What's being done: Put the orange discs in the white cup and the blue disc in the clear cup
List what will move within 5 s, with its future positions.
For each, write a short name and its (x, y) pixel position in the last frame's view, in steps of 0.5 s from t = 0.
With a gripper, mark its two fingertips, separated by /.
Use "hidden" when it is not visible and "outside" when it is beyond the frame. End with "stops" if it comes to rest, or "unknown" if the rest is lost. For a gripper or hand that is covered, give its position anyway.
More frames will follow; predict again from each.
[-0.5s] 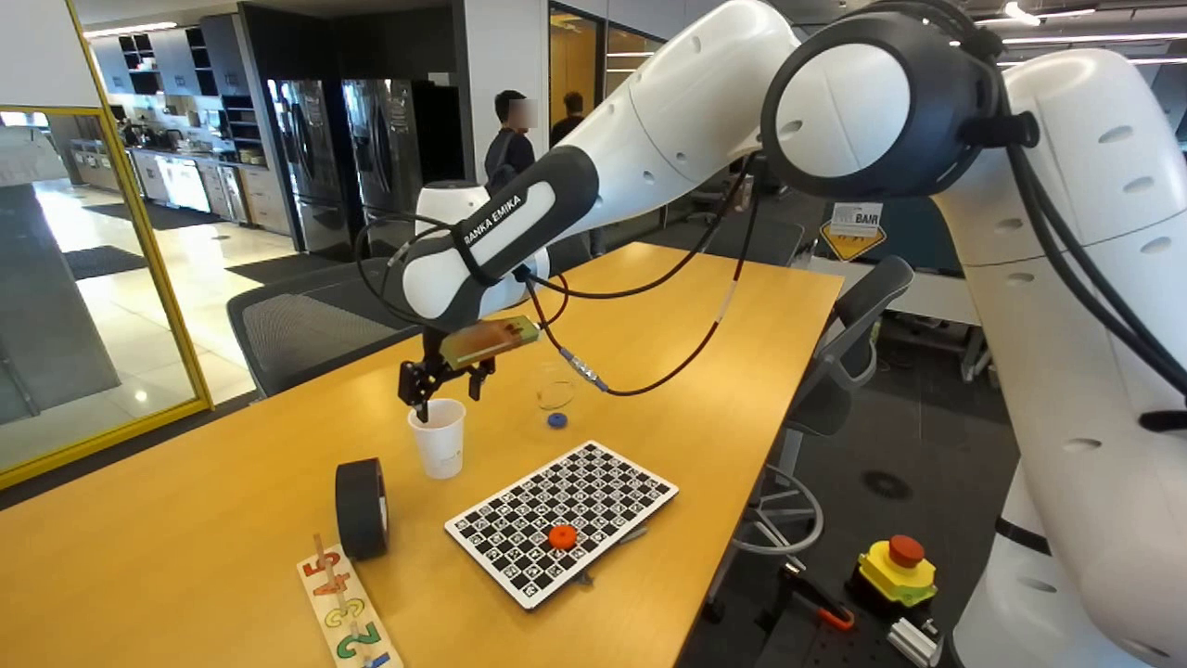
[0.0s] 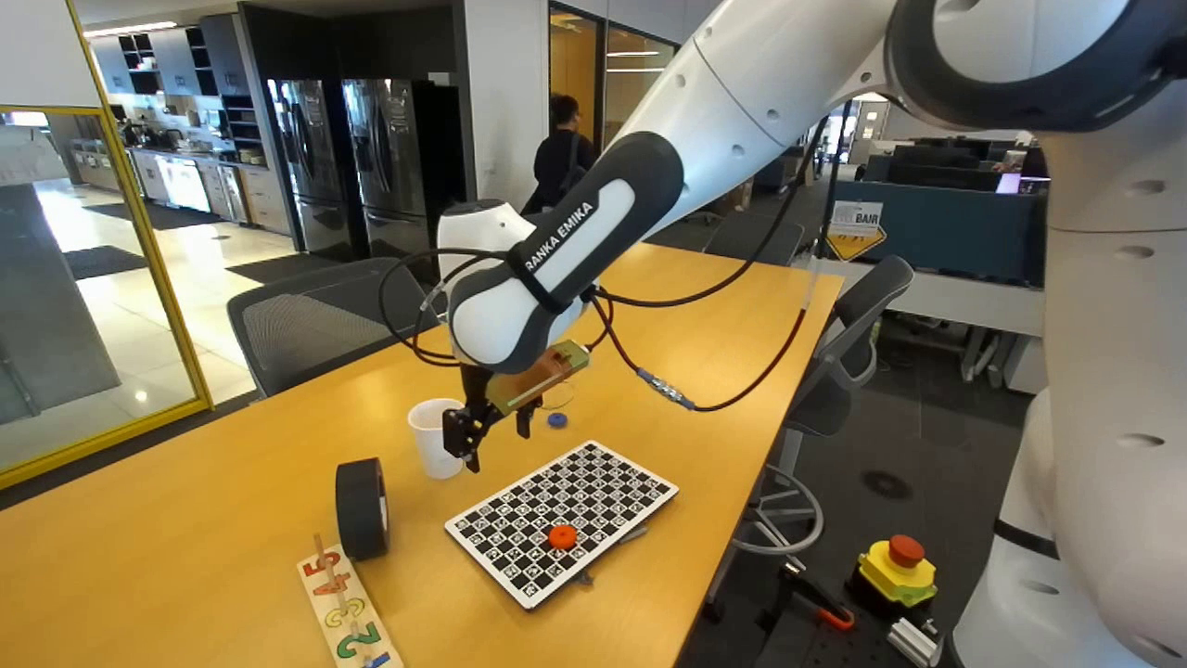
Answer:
orange disc: (562, 536) (562, 536) (562, 536) (562, 536) (562, 536) (562, 536) (562, 535) (560, 530) (526, 474) (483, 418) (454, 400)
gripper: (522, 436)/(476, 468) (568, 480)/(524, 516) (583, 503)/(538, 538) (584, 518)/(538, 553) (584, 519)/(538, 552) (586, 518)/(540, 551) (582, 528)/(549, 551) (574, 528)/(554, 542) (540, 473)/(518, 484) (493, 408)/(471, 417) (466, 400)/(444, 407)

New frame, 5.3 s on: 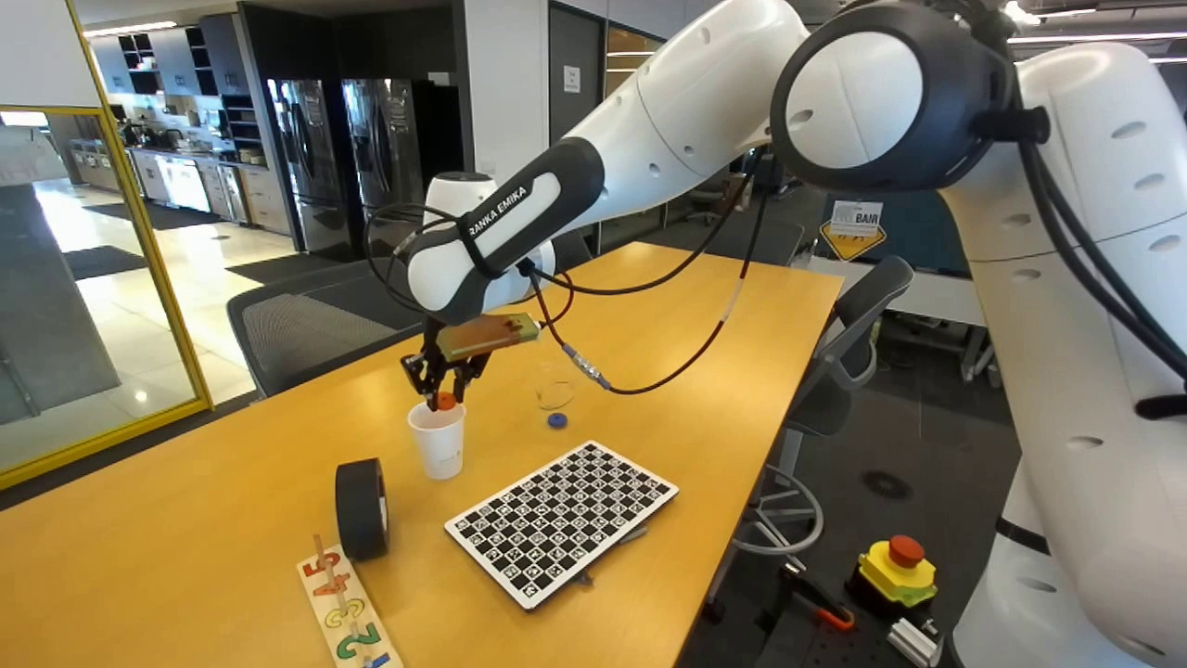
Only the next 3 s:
gripper: (457, 400)/(435, 407) (463, 398)/(425, 411) (503, 387)/(454, 408) (577, 385)/(532, 412) (658, 416)/(623, 452) (707, 397)/(677, 434) (731, 377)/(701, 411)

